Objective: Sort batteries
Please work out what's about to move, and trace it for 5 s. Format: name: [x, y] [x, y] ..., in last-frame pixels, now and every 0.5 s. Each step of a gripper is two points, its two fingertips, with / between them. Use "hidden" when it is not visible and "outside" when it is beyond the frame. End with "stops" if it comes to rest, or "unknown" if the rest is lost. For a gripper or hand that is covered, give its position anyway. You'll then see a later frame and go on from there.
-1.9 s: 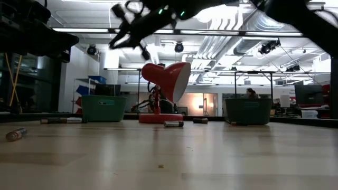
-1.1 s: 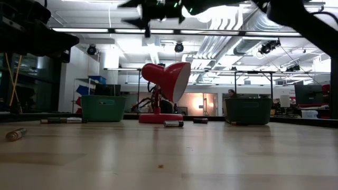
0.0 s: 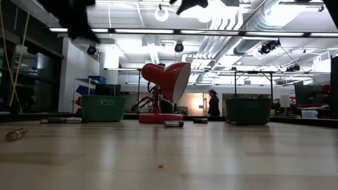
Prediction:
silver and black battery: [77, 120] [77, 120] [77, 120] [83, 108] [125, 44] hidden hidden hidden hidden hidden hidden
light green basket: [104, 108] [104, 108] [104, 108] [97, 108] [94, 108] stops
robot's left gripper: [101, 45]/[101, 45] [75, 101]/[76, 101] [73, 114]/[73, 117] [66, 119]/[67, 118] [116, 48]/[117, 47] [192, 37]/[193, 36] [232, 64]/[235, 63] [198, 51]/[202, 44] [113, 43]/[115, 38] outside outside
robot's right gripper: [172, 5]/[178, 15] [203, 21]/[204, 28] [203, 18]/[207, 24] [199, 15]/[203, 22] [203, 20]/[207, 26] outside outside outside outside outside outside

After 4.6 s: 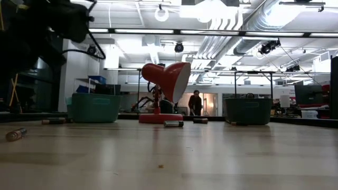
silver and black battery: hidden hidden hidden hidden hidden hidden [2, 122] [8, 122] [40, 122] stops
robot's left gripper: outside outside outside outside outside outside outside outside [24, 115]/[24, 115] [58, 104]/[55, 104] [51, 115]/[35, 116]

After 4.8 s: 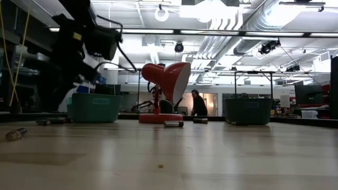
silver and black battery: [43, 122] [40, 122] [55, 100] [145, 129] [209, 127] [241, 125] [253, 125] [253, 125] [250, 109] [246, 85] [245, 84]
light green basket: [94, 108] [104, 103] [104, 108] stops
robot's left gripper: [54, 109]/[45, 110] [49, 124]/[33, 125] [54, 101]/[53, 100] [100, 62]/[100, 62] [113, 57]/[113, 57] [113, 32]/[113, 32] [118, 17]/[118, 17] [119, 19]/[119, 19] stops
robot's right gripper: outside outside outside outside [211, 3]/[219, 11] [249, 68]/[253, 67] [252, 113]/[263, 112] [247, 124]/[255, 122] [262, 125]/[263, 125] [245, 75]/[245, 75] [243, 83]/[250, 83]

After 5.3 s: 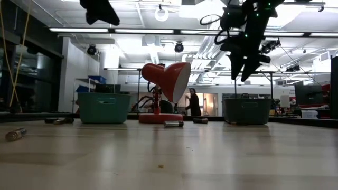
silver and black battery: [174, 124] [174, 124] [174, 124] [178, 116] [190, 97] [201, 77] [234, 78] hidden hidden hidden hidden
robot's left gripper: [119, 25]/[119, 23] [124, 54]/[123, 51] [117, 59]/[118, 54] [117, 57]/[118, 52] [117, 57]/[118, 52] [110, 35]/[113, 29] [119, 36]/[121, 28] [74, 62]/[83, 56] [35, 91]/[44, 88] [53, 98]/[56, 98] [60, 111]/[55, 112]
robot's right gripper: [233, 81]/[242, 82] [226, 61]/[228, 69] [179, 107]/[179, 105] [172, 120]/[173, 116] [180, 134]/[180, 133] [202, 75]/[203, 75] [236, 79]/[239, 79] [231, 82]/[241, 82] [227, 80]/[236, 81] [221, 78]/[230, 80] [221, 78]/[230, 80]

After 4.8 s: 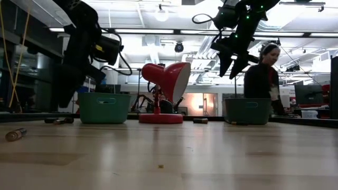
light green basket: [104, 108] [104, 108] [104, 108] [104, 108] [103, 108] [103, 108] [102, 108] [101, 108] [107, 108] [116, 108] [118, 108]
robot's left gripper: [64, 107]/[61, 107] [59, 117]/[54, 118] [55, 115]/[55, 115] [55, 107]/[54, 107] [50, 124]/[44, 125] [47, 106]/[46, 106] [88, 87]/[89, 86] [78, 94]/[74, 96] [88, 102]/[87, 105] [71, 106]/[66, 107] [64, 123]/[55, 124]

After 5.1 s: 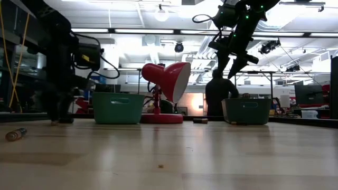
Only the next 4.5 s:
black and copper battery: [54, 123] [54, 123] [54, 123] [54, 123] [50, 117] [79, 93] [111, 73] hidden hidden hidden
black and copper battery: [66, 120] [101, 80] hidden hidden hidden hidden hidden hidden hidden hidden
black and copper battery: [16, 135] [16, 135] [16, 135] [16, 135] [16, 135] [16, 135] [16, 135] [16, 135] [32, 123] [70, 95]
robot's left gripper: [62, 123]/[56, 124] [97, 82]/[97, 82] [95, 87]/[96, 82] [68, 104]/[45, 104] [55, 127]/[43, 127] [87, 75]/[87, 75] [118, 70]/[115, 72] [71, 64]/[39, 62] [48, 111]/outside [37, 131]/[34, 131]

